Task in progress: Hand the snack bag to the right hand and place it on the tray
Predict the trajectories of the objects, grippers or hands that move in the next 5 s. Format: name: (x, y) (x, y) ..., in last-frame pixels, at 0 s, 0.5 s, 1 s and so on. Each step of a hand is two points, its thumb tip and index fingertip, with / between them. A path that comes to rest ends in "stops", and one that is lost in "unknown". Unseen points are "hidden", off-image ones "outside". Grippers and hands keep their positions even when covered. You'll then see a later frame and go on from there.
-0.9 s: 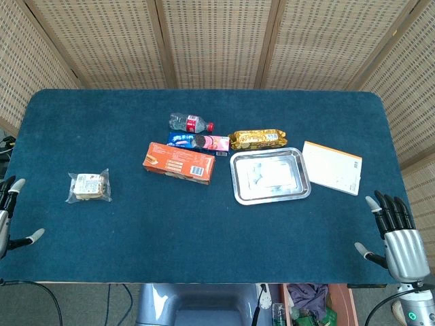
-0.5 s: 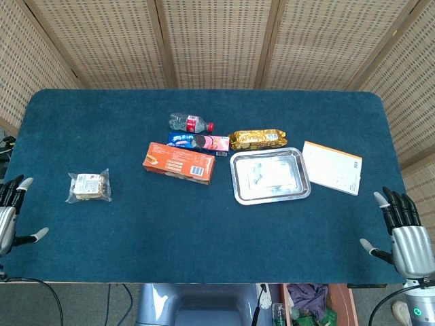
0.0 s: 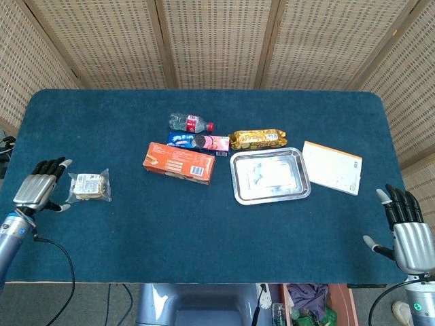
clear snack bag with white label: (89, 186) (92, 187) (154, 202) (205, 226) (213, 233) (212, 233) (212, 233) (215, 233) (218, 222) (241, 179) (255, 178)
left robot hand: (69, 206)/(71, 161) (84, 200)/(92, 170) (141, 213)/(159, 183) (190, 231)/(217, 206) (155, 202)/(175, 161) (72, 202)/(61, 151) (49, 212)/(30, 161) (47, 213)/(28, 163) (48, 213)/(29, 164) (51, 214)/(34, 164) (52, 214)/(35, 164)
right robot hand: (364, 237)/(378, 190) (366, 238)/(379, 190) (367, 235)/(381, 188) (374, 234)/(391, 186) (356, 237)/(358, 189) (301, 248)/(269, 217) (228, 256)/(209, 244) (213, 250)/(201, 244) (213, 234)/(203, 228) (237, 186)/(229, 169) (250, 174)/(251, 153)

